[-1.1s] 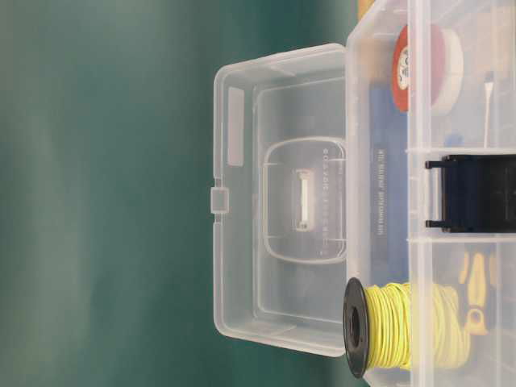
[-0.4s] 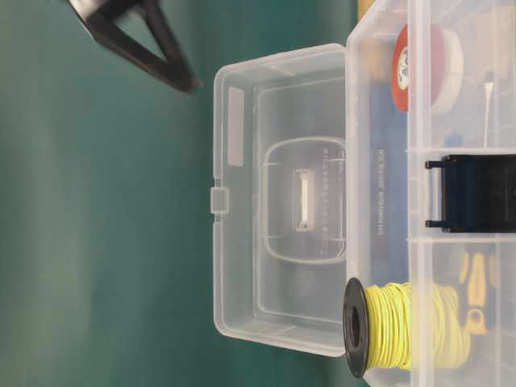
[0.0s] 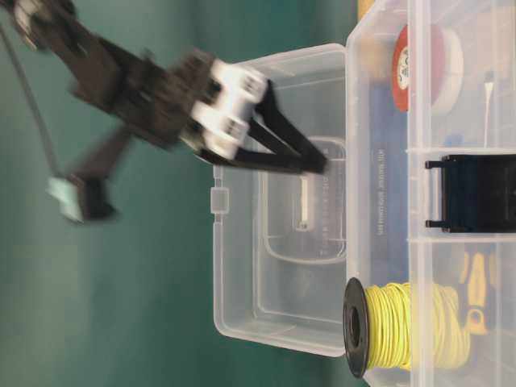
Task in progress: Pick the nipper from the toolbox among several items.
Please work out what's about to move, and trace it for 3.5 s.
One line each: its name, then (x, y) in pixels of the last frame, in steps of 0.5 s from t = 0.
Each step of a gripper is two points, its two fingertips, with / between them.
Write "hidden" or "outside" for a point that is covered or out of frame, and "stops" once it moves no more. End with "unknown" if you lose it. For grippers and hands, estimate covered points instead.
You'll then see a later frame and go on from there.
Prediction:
blue-handled nipper: (460, 189) (460, 189) hidden (283, 181) (290, 175) hidden hidden hidden
black robot gripper: (322, 171)/(327, 163) (461, 189)/(453, 182) (462, 197)/(457, 193) (310, 175)/(307, 168) (286, 150)/(279, 145) (473, 148)/(472, 144) (453, 130)/(437, 140) (379, 106)/(342, 133)

